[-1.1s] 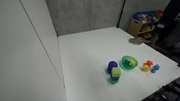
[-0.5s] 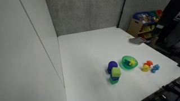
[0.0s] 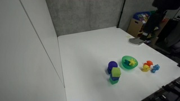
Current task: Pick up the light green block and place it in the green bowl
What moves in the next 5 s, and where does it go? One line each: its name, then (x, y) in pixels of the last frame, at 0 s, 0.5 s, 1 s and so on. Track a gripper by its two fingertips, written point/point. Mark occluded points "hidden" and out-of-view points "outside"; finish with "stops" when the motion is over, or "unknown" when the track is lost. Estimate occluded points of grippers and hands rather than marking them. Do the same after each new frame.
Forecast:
light green block: (116, 72) (116, 72) (116, 72) (116, 72) (116, 72) (116, 72) (115, 70) (117, 68) (123, 65) (128, 63) (130, 62)
gripper: (150, 33)/(143, 40) (141, 49)/(133, 55) (135, 61)/(126, 66) (131, 66)/(121, 70) (125, 67)/(115, 72) (121, 70)/(112, 74) (119, 71)/(113, 73) (119, 65)/(113, 66) (129, 58)/(123, 59) (134, 60)/(128, 61) (135, 57)/(126, 59)

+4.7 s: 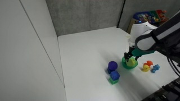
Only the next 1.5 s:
gripper: (136, 60)/(128, 61) (134, 53)/(124, 54) (139, 45)/(130, 47) (157, 32)/(147, 35)

